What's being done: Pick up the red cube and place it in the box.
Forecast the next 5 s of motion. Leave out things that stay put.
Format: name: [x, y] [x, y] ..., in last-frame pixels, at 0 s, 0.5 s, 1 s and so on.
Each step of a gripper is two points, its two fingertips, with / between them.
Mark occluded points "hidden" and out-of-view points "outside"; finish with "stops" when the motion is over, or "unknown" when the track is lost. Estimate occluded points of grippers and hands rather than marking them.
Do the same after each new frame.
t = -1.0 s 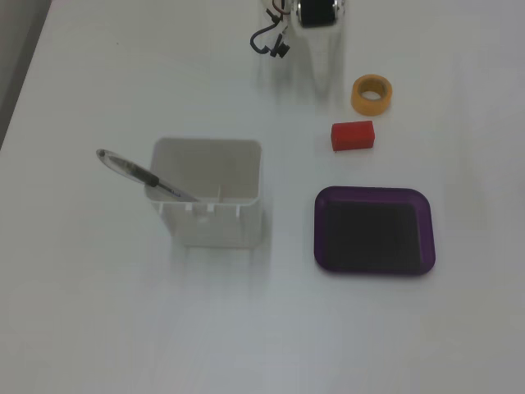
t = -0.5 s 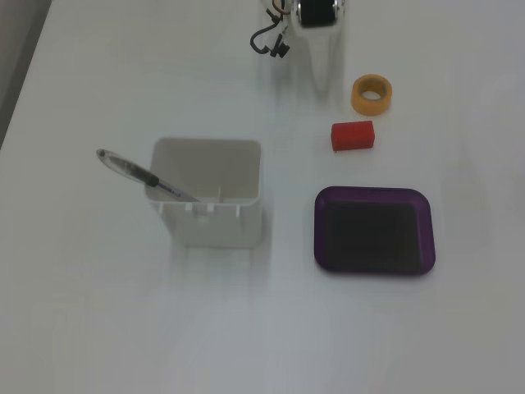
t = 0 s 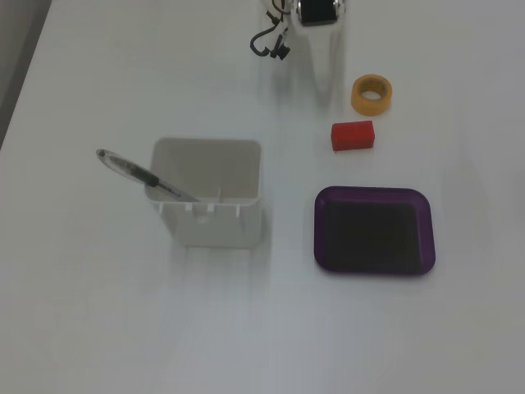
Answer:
red block: [353, 135] [353, 135] [353, 135] [353, 135] [353, 135] [381, 131] [417, 126] [412, 159] [377, 212] stops
gripper: [322, 86]/[322, 86] [312, 79]/[312, 85] [341, 116]/[341, 139] [346, 121]/[346, 145] [363, 126]/[366, 149] [361, 128]/[362, 139] [376, 129]/[378, 134] [444, 160]/[447, 165] [401, 208]/[402, 214] [396, 209]/[397, 215] [391, 203]/[392, 224]

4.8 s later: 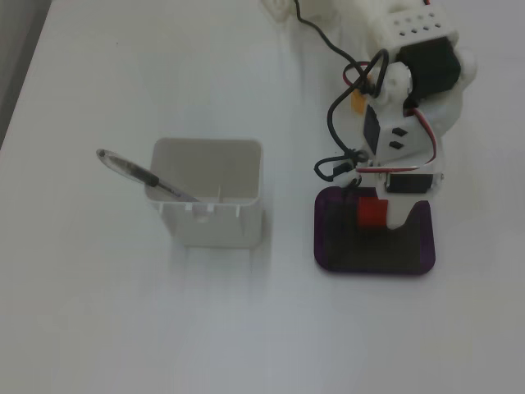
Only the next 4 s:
gripper: [392, 203]/[393, 215] [396, 191]/[398, 214] [386, 96]/[389, 117] [339, 54]/[337, 70] [331, 76]/[329, 86] [330, 89]/[328, 96] [327, 83]/[327, 85] stops

